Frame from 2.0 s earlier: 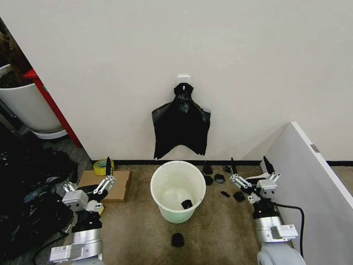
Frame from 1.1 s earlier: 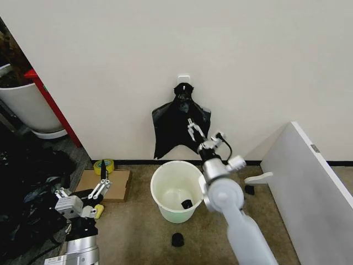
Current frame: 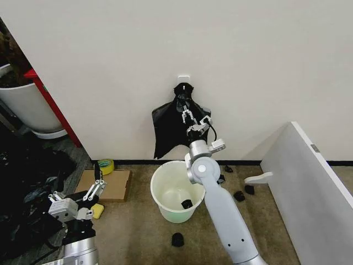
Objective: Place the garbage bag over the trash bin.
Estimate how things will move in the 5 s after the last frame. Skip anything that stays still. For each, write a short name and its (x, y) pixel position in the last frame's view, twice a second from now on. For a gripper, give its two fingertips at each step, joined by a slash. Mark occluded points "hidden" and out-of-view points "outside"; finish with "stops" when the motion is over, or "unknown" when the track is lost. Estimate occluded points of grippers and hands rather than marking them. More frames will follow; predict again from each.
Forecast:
black garbage bag: (181, 124) (181, 124) (181, 127) (178, 133) (173, 139) (177, 137) (180, 134) (183, 131) stops
robot's right gripper: (187, 107)/(185, 102) (182, 107)/(182, 107) (174, 140)/(174, 140) (168, 169)/(168, 169) (168, 194)/(168, 194) (172, 199)/(172, 199) (179, 176)/(178, 178) (194, 157)/(182, 166) (218, 175)/(197, 178) (208, 148)/(188, 157) (198, 146)/(185, 154)

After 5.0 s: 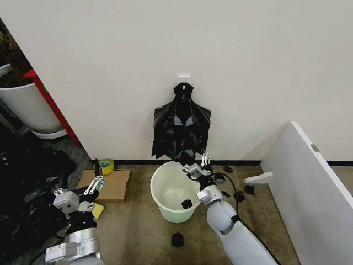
black garbage bag: (181, 131) (182, 132) (182, 132) (179, 131) (178, 131) (178, 131) (178, 131) (176, 132) (175, 136) (178, 148) (179, 160)
robot's left gripper: (66, 170)/(95, 161) (66, 171)/(95, 161) (77, 159)/(105, 154) (122, 140)/(143, 155) (145, 140)/(158, 158) (154, 141)/(165, 157) (158, 146)/(162, 152) (144, 144)/(145, 144) (140, 143)/(140, 143) (140, 155)/(140, 155) (139, 154)/(139, 154)
robot's right gripper: (198, 146)/(185, 154) (199, 146)/(194, 148) (197, 143)/(197, 143) (182, 138)/(182, 138) (180, 138)/(180, 138) (177, 138)/(177, 138) (177, 138)/(177, 138) (182, 140)/(182, 140) (197, 167)/(197, 167) (199, 177)/(199, 177) (200, 170)/(200, 170)

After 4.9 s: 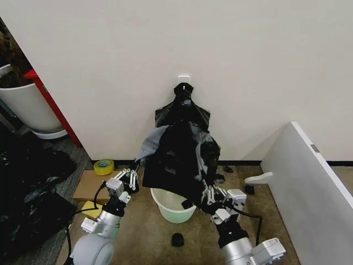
black garbage bag: (179, 161) (179, 160) (178, 159) (177, 160) (177, 170) (179, 176) (174, 182) (174, 191) (175, 195) stops
robot's left gripper: (138, 158)/(139, 158) (144, 147)/(144, 147) (144, 146)/(144, 146) (147, 156)/(148, 156) (148, 168)/(149, 168) (155, 192)/(155, 192) (140, 196)/(140, 196) (138, 203)/(138, 203) (139, 205)/(139, 205) (140, 204)/(140, 204) (135, 202)/(140, 202)
robot's right gripper: (200, 176)/(200, 176) (191, 161)/(191, 161) (197, 148)/(197, 148) (199, 147)/(199, 147) (193, 168)/(193, 168) (198, 194)/(198, 194) (200, 203)/(200, 203) (202, 214)/(202, 214) (205, 216)/(205, 216) (207, 211)/(207, 211) (208, 211)/(203, 212)

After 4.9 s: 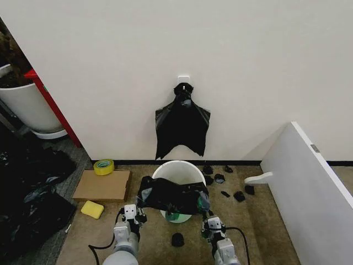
black garbage bag: (173, 197) (176, 199) (176, 199) (176, 199) (176, 199) (176, 199) (175, 200) (174, 202) (169, 210) (171, 201) (173, 195)
pale green plastic trash bin: (178, 191) (178, 191) (178, 191) (178, 191) (178, 191) (178, 191) (177, 192) (178, 193) (181, 202) (185, 201) (188, 201)
robot's left gripper: (139, 202)/(141, 202) (118, 205)/(133, 204) (107, 203)/(132, 201) (106, 181)/(132, 176) (104, 178)/(129, 170) (109, 175)/(133, 167) (108, 175)/(133, 168) (109, 177)/(133, 169) (105, 177)/(130, 169) (102, 177)/(127, 168) (101, 178)/(127, 169)
robot's right gripper: (206, 210)/(204, 210) (218, 218)/(203, 221) (226, 215)/(202, 221) (219, 154)/(199, 162) (194, 159)/(181, 168) (193, 164)/(182, 173) (190, 167)/(186, 171) (195, 170)/(195, 170) (204, 187)/(204, 187) (212, 193)/(212, 193) (212, 201)/(210, 200)

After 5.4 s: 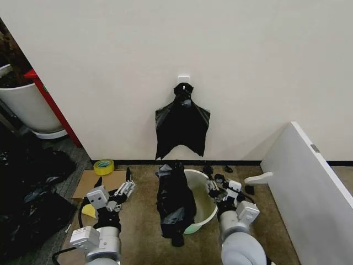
black garbage bag: (175, 199) (175, 199) (175, 199) (179, 199) (183, 197) (184, 196) (184, 196) (184, 196) (184, 196) (178, 192) (173, 189)
pale green plastic trash bin: (189, 202) (189, 202) (189, 202) (188, 201) (188, 201) (188, 200) (188, 200) (187, 200) (187, 200) (183, 203) (179, 206)
robot's left gripper: (102, 178)/(127, 169) (106, 189)/(130, 181) (107, 192)/(130, 183) (107, 194)/(130, 185) (125, 194)/(146, 188) (141, 184)/(160, 180) (156, 191)/(175, 189) (159, 188)/(178, 186) (161, 190)/(177, 189) (164, 193)/(170, 192) (157, 192)/(158, 192)
robot's right gripper: (222, 181)/(212, 177) (199, 177)/(179, 182) (187, 186)/(179, 188) (191, 191)/(191, 191) (204, 188)/(204, 188) (207, 185)/(207, 185) (208, 187)/(208, 187) (205, 186)/(205, 186) (204, 187)/(204, 187) (204, 187)/(204, 187) (202, 172)/(202, 172)

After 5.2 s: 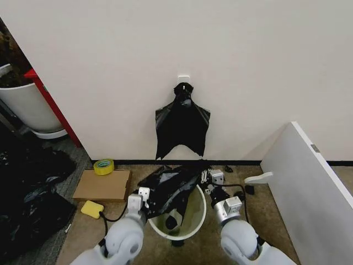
black garbage bag: (171, 187) (176, 180) (178, 175) (178, 174) (178, 163) (176, 162) (175, 164) (175, 165) (176, 168) (181, 171) (185, 174)
pale green plastic trash bin: (177, 207) (173, 200) (173, 189) (175, 181) (175, 168) (173, 165) (173, 167) (172, 168) (173, 168) (179, 171) (185, 174)
small black plastic scrap: (171, 222) (166, 206) (167, 192) hidden hidden hidden hidden hidden hidden hidden hidden
robot's left gripper: (152, 195)/(152, 195) (145, 189)/(145, 189) (146, 170)/(146, 170) (149, 161)/(149, 161) (148, 156)/(148, 156) (145, 159)/(146, 159) (146, 162)/(147, 162) (147, 164)/(147, 164) (147, 162)/(148, 162) (151, 161)/(151, 161) (158, 171)/(159, 171)
robot's right gripper: (201, 163)/(201, 163) (216, 164)/(216, 164) (217, 190)/(217, 190) (200, 196)/(200, 196) (208, 189)/(202, 198) (219, 179)/(205, 197) (204, 184)/(197, 193) (198, 188)/(198, 188) (188, 199)/(188, 199) (184, 207)/(184, 207) (188, 200)/(188, 200)

